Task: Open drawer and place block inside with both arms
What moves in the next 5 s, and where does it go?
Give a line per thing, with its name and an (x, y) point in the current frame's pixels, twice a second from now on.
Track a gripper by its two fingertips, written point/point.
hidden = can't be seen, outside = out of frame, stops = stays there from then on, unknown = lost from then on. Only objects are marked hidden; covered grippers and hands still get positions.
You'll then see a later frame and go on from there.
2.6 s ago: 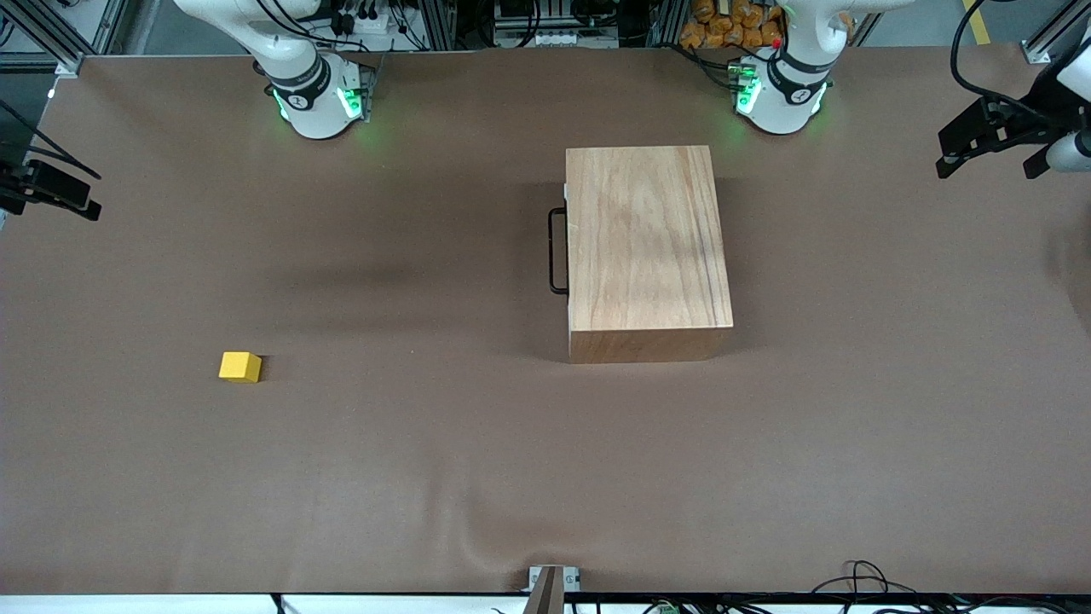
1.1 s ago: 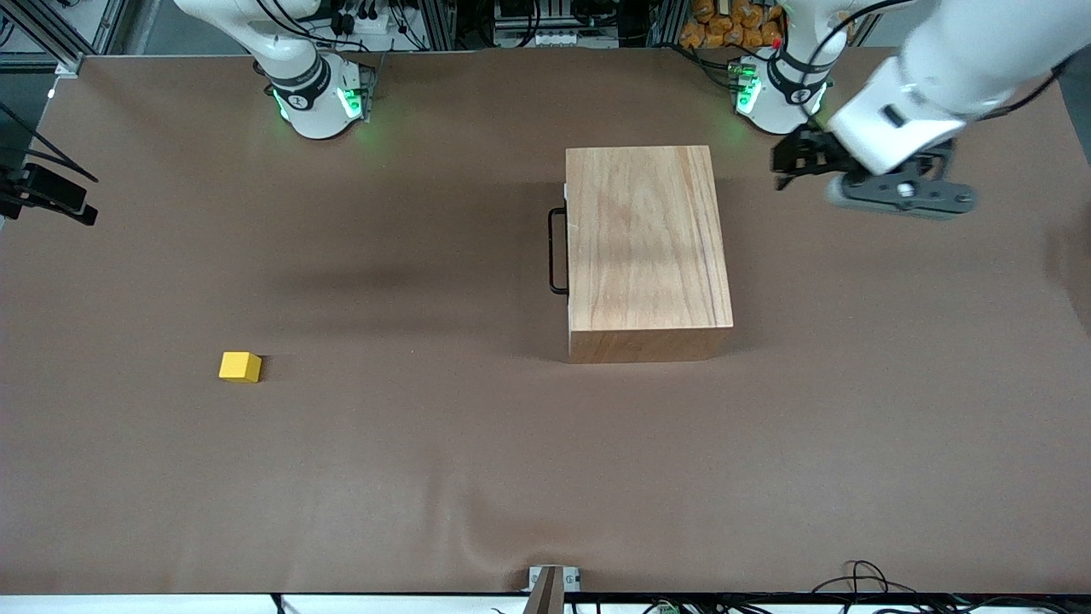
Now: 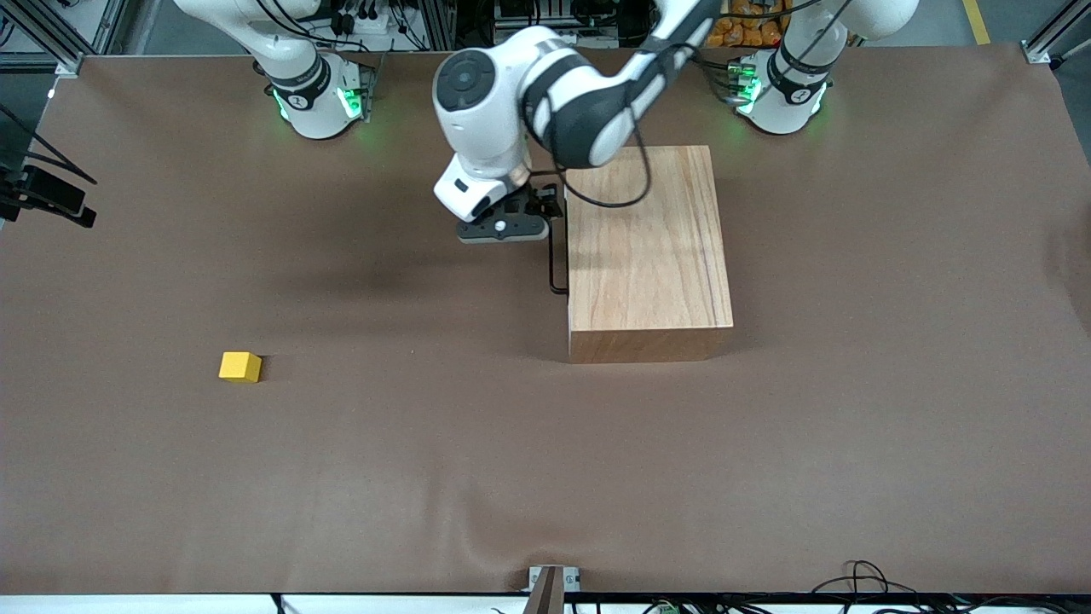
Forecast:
wooden drawer with black handle: (636, 251) (636, 251) (636, 251) (636, 251) (636, 251) (636, 251) (636, 251) (631, 251) (624, 251) (616, 251) (600, 251)
robot's left gripper: (492, 225)/(543, 222) (490, 231)/(537, 227) (502, 243)/(546, 239) (504, 245)/(548, 241) (506, 246)/(550, 241) (507, 247)/(552, 241) (509, 249)/(553, 243) (505, 256)/(549, 250) (499, 265)/(543, 260) (486, 262)/(531, 259) (472, 252)/(516, 252)

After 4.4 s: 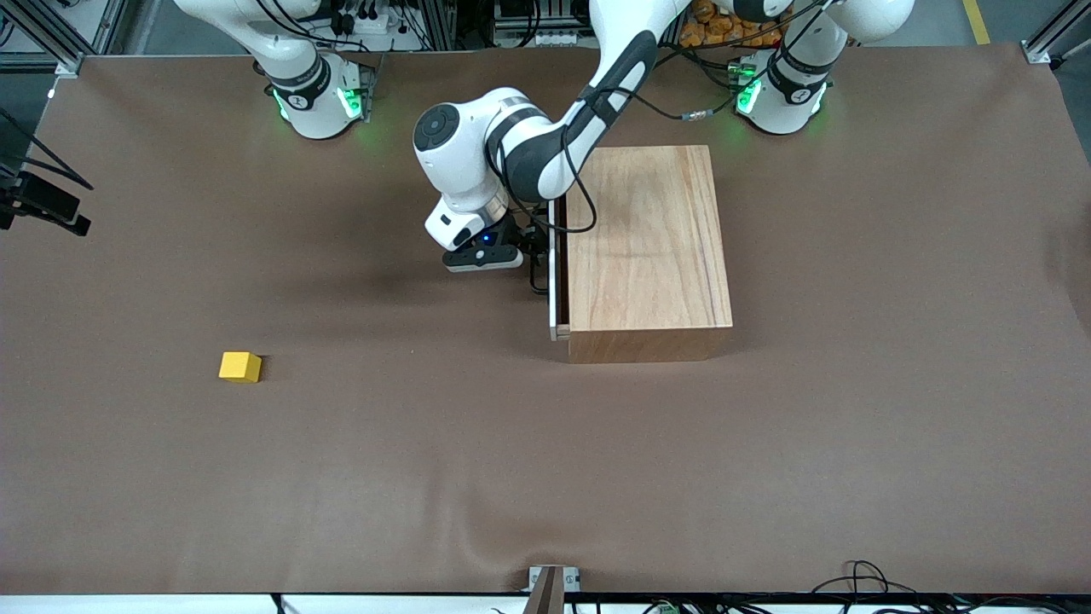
wooden drawer with black handle: (619, 251) (604, 251) (588, 251) (575, 251) (562, 251) (551, 251) stops
robot's left gripper: (490, 264)/(535, 260) (476, 255)/(520, 254) (460, 248)/(505, 249) (449, 248)/(494, 251) (436, 249)/(482, 254) (423, 242)/(469, 249) (410, 227)/(458, 235) (448, 198)/(502, 199) (595, 204)/(664, 188) (783, 222)/(857, 200) (912, 208)/(988, 188)
robot's right gripper: (13, 223)/(84, 229) (8, 222)/(78, 229) (8, 222)/(79, 229) (6, 222)/(77, 229) (4, 222)/(74, 229) (4, 222)/(75, 229) (4, 222)/(75, 229) (26, 236)/(93, 243) (50, 251)/(114, 258) (102, 285)/(158, 292) (167, 352)/(216, 356)

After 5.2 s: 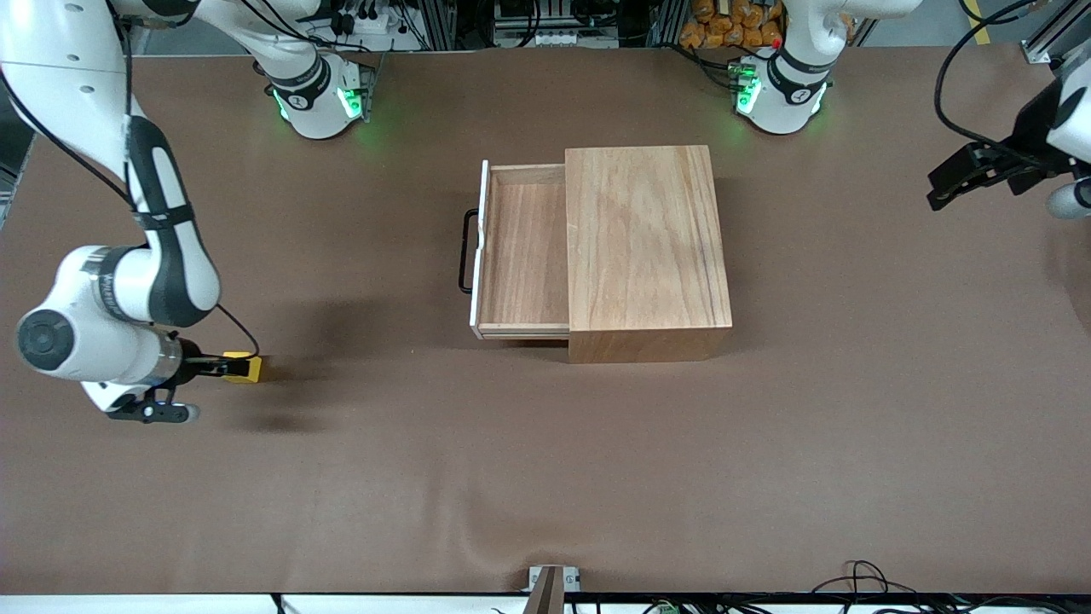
yellow block: (240, 367) (240, 367) (240, 367) (235, 372) (230, 366) (262, 333) (380, 298) (487, 270) (526, 266) stops
robot's right gripper: (195, 367)/(242, 370) (204, 369)/(250, 369) (220, 361)/(263, 363) (227, 367)/(252, 368) (209, 367)/(237, 364) (234, 328)/(264, 317) (371, 293)/(403, 281) (478, 266)/(510, 259) (517, 262)/(547, 258) stops

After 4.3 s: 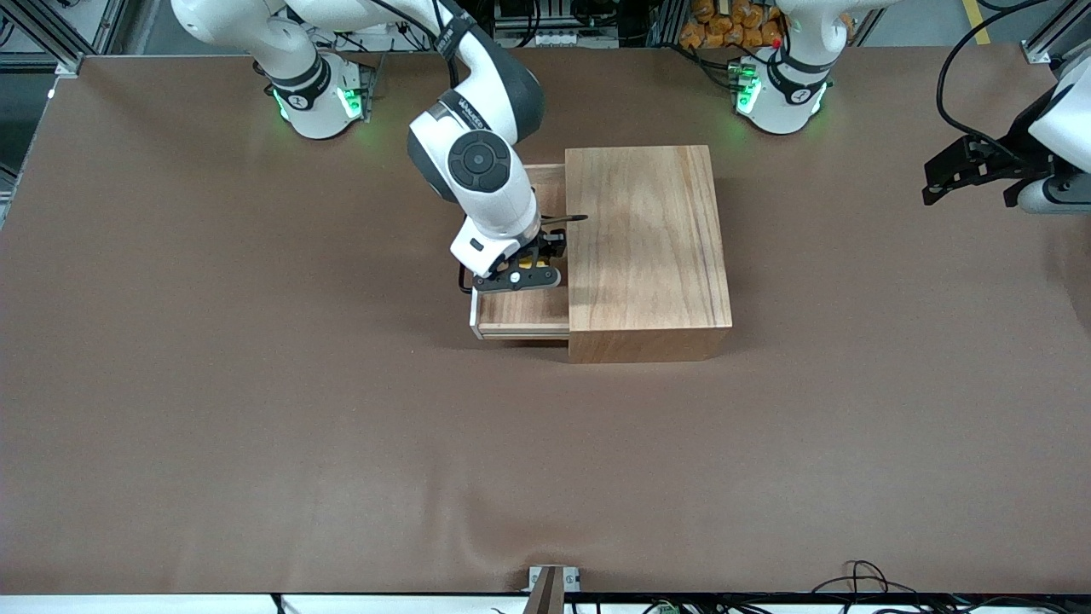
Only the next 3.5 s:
robot's right gripper: (516, 263)/(546, 260) (517, 262)/(545, 259) (504, 259)/(551, 256) (471, 232)/(526, 230) (365, 270)/(422, 268) (240, 275)/(295, 275) (120, 252)/(180, 249) (82, 205)/(151, 202)

